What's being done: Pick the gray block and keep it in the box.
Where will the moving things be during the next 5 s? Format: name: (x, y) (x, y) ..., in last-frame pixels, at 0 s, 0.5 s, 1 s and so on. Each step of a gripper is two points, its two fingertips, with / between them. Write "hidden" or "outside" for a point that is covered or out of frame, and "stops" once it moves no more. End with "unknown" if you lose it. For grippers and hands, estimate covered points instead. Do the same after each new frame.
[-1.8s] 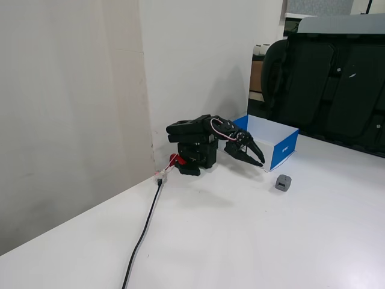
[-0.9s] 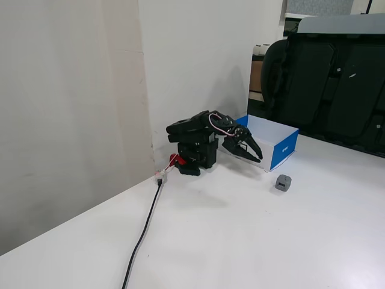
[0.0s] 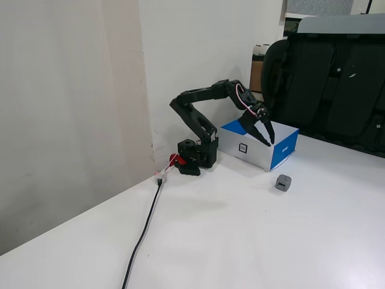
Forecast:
gray block: (283, 183) (283, 183) (283, 183) (283, 183) (283, 183) (279, 179) (280, 167) (283, 141) (278, 122) (273, 123) (273, 138)
black robot gripper: (270, 146)/(273, 143) (271, 161)/(284, 158) (274, 170)/(300, 164) (272, 179)/(302, 176) (272, 182)/(300, 182) (270, 179)/(290, 180) (272, 168)/(288, 169) (276, 144)/(290, 142) (273, 128)/(283, 122) (270, 123)/(278, 118) (273, 125)/(279, 121)

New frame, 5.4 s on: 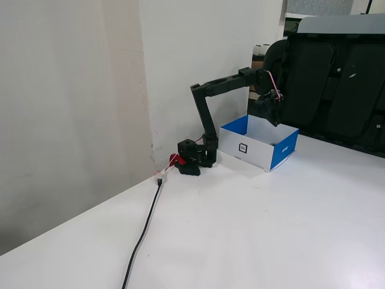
black robot gripper: (276, 126)/(280, 123) (285, 134)/(288, 131) (281, 148)/(284, 144) (279, 153)/(282, 150) (271, 156)/(274, 153) (260, 166)/(262, 163) (253, 173)/(255, 170) stops

